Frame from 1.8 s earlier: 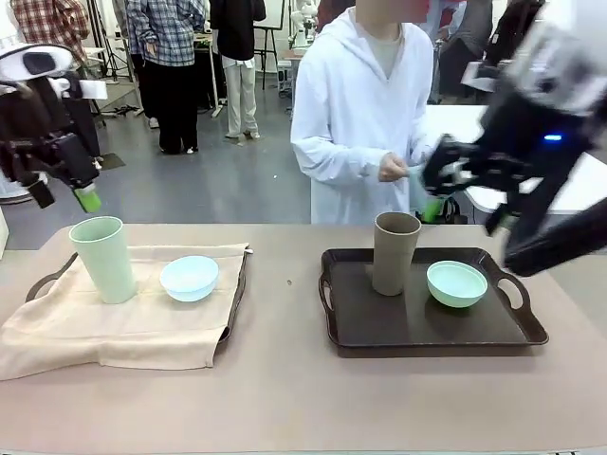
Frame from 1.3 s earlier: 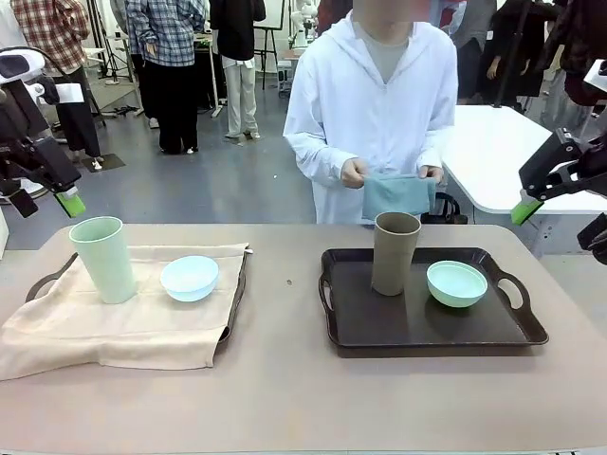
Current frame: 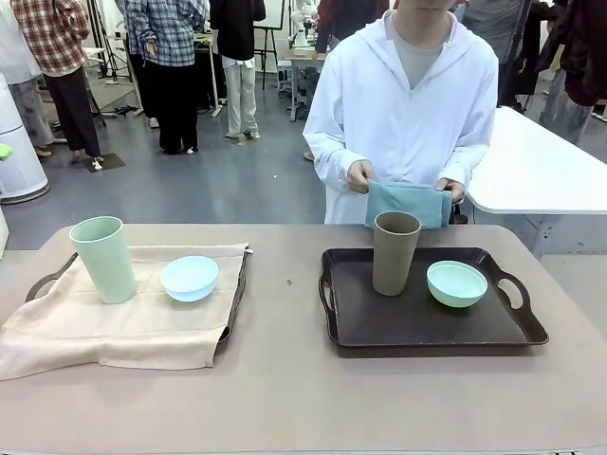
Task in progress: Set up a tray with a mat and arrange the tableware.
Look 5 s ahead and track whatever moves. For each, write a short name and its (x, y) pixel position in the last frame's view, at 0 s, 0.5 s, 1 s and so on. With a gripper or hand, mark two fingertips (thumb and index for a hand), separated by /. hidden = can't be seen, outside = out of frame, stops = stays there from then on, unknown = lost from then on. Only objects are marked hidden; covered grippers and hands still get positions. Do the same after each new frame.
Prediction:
teal cloth mat: (409, 206) (399, 206) (388, 205) (386, 201) (383, 197) stops
hand on the left: (372, 177)/(370, 184) (363, 177)/(361, 184) (351, 177)/(349, 184) (359, 170)/(359, 182) (368, 163)/(369, 180) (375, 158)/(377, 179) (377, 161)/(374, 177) (372, 167)/(373, 174) (366, 169)/(367, 176) (371, 165)/(366, 179) (362, 165)/(357, 178)
hand on the right: (437, 189)/(446, 190) (429, 189)/(437, 191) (416, 184)/(425, 186) (406, 175)/(415, 179) (395, 166)/(405, 172) (386, 160)/(396, 166) (383, 162)/(387, 169) (388, 164)/(386, 170) (397, 164)/(397, 171) (386, 162)/(385, 168) (400, 165)/(401, 169)
robot's left gripper: (2, 159)/outside outside outside outside outside (9, 150)/outside (129, 178)/(107, 183) (218, 232)/(196, 213) (216, 232)/(194, 213) (254, 228)/(242, 200) (321, 232)/(316, 204)
robot's right gripper: outside outside outside outside outside outside outside outside/(562, 254) outside/(561, 252) (589, 255)/(535, 235) (556, 245)/(505, 235)

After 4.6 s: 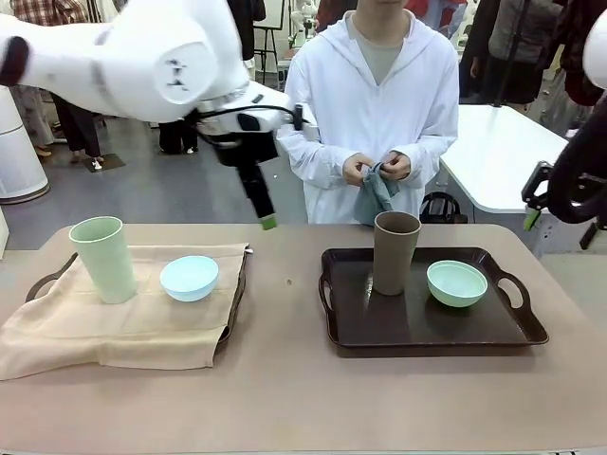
teal cloth mat: (377, 196) (383, 198) (390, 200) (393, 200) (383, 194) (377, 194) (377, 196) (378, 198) (384, 198) (391, 199) (389, 200)
hand on the left: (373, 164)/(366, 179) (360, 165)/(355, 177) (346, 167)/(344, 176) (337, 160)/(336, 167) (346, 132)/(345, 140) (365, 136)/(366, 143) (373, 141)/(374, 149) (376, 143)/(376, 152) (381, 146)/(381, 154) (385, 150)/(385, 158) (385, 152)/(382, 160)
hand on the right: (383, 162)/(381, 168) (404, 166)/(406, 169) (426, 170)/(431, 171) (440, 176)/(448, 175) (421, 182)/(429, 184) (389, 155)/(391, 166) (383, 150)/(384, 162) (387, 152)/(388, 161) (390, 149)/(395, 160) (390, 151)/(399, 155) (396, 151)/(403, 157)
robot's left gripper: (271, 227)/(261, 198) (332, 234)/(325, 208) (346, 237)/(335, 213) (350, 250)/(349, 223) (344, 274)/(358, 248) (361, 265)/(365, 238) (366, 267)/(368, 240) (369, 277)/(369, 250) (374, 272)/(371, 246) (382, 279)/(380, 252) (394, 284)/(391, 257)
robot's right gripper: (580, 247)/(527, 230) (551, 247)/(501, 238) (549, 250)/(499, 240) (533, 255)/(487, 249) (525, 265)/(484, 262) (523, 272)/(483, 268) (522, 273)/(482, 270) (512, 278)/(472, 275) (505, 283)/(466, 281) (496, 289)/(459, 286) (492, 287)/(455, 283)

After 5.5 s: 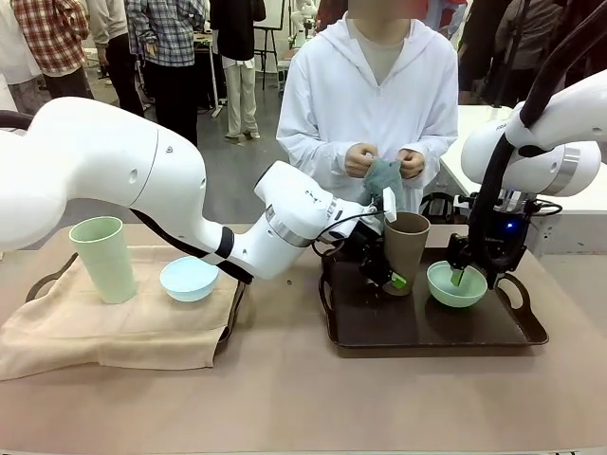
brown cup: (403, 254) (404, 253) (398, 246) (399, 213) (411, 169) (411, 169) (409, 172) (410, 171) (410, 171) (410, 171) (400, 197)
light green bowl: (456, 283) (451, 283) (450, 285) (487, 243) (517, 218) (522, 215) (522, 215) (522, 215) (522, 215) (522, 215) (505, 235)
teal cloth mat: (385, 202) (387, 192) (382, 178) (389, 146) (400, 158) (408, 216) (420, 272) (431, 310) stops
hand on the left: (377, 154)/(373, 163) (334, 149)/(333, 156) (319, 121)/(312, 126) (308, 76)/(303, 84) (308, 104)/(306, 113) (321, 185)/(321, 193) (335, 246)/(329, 267) (341, 273)/(328, 306) (325, 240)/(319, 253) (328, 210)/(327, 218) outside
hand on the right: (399, 156)/(401, 164) (446, 152)/(449, 159) (455, 123)/(459, 129) (484, 64)/(487, 72) (502, 81)/(505, 89) (535, 184)/(534, 193) (550, 255)/(550, 266) (536, 279)/(540, 290) (472, 240)/(480, 247) (432, 206)/(431, 215) outside
robot's left gripper: (405, 283)/(404, 263) (406, 282)/(403, 259) (401, 272)/(399, 258) (397, 253)/(392, 229) (411, 206)/(404, 176) (408, 214)/(400, 185) stops
robot's right gripper: (481, 290)/(461, 288) (476, 291)/(466, 290) (473, 289)/(471, 289) (506, 252)/(504, 252) (552, 217)/(549, 217) stops

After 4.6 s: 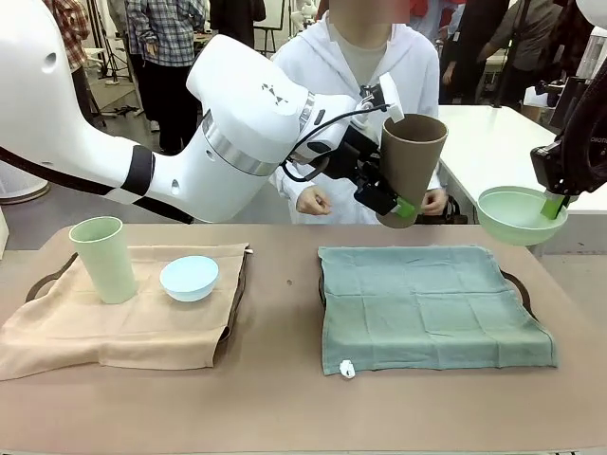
brown cup: (410, 171) (398, 203) (386, 235) (381, 253) (382, 253) (383, 254) (384, 260) stops
light green bowl: (522, 215) (500, 240) (479, 264) (467, 278) (466, 279) (463, 286) (458, 291) stops
robot's left gripper: (409, 211)/(401, 182) (409, 213)/(401, 184) (390, 266)/(390, 238) (383, 285)/(382, 260) (383, 285)/(382, 260) (385, 286)/(384, 260) (385, 292)/(384, 263) (380, 291)/(378, 262) (353, 295)/(348, 270) (311, 271)/(295, 250) (258, 244)/(221, 226)
robot's right gripper: (552, 217)/(549, 217) (550, 220)/(548, 219) (505, 267)/(503, 267) (490, 284)/(488, 284) (490, 284)/(488, 284) (486, 291)/(484, 291) (492, 295)/(468, 293) (496, 289)/(474, 288) (531, 267)/(496, 268) (572, 252)/(530, 254) (586, 249)/(544, 251)

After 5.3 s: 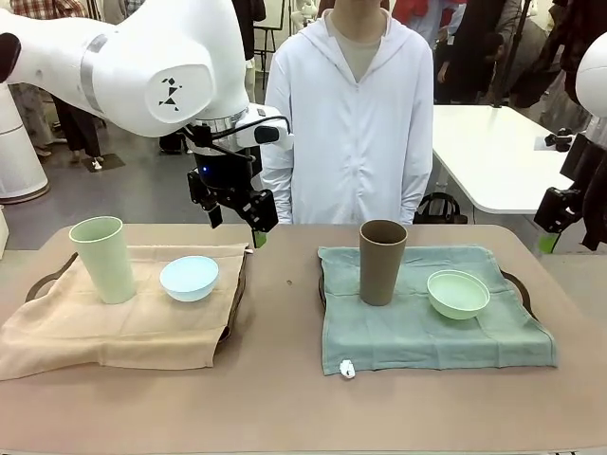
robot's left gripper: (259, 244)/(220, 226) (259, 243)/(220, 226) (259, 243)/(220, 226) (248, 238)/(209, 224) (140, 218)/(104, 222) (47, 200)/(17, 222) outside outside outside outside outside
robot's right gripper: (588, 249)/(545, 250) (588, 249)/(545, 251) (588, 249)/(545, 251) (594, 249)/(550, 249) outside/(597, 249) outside outside outside outside outside outside

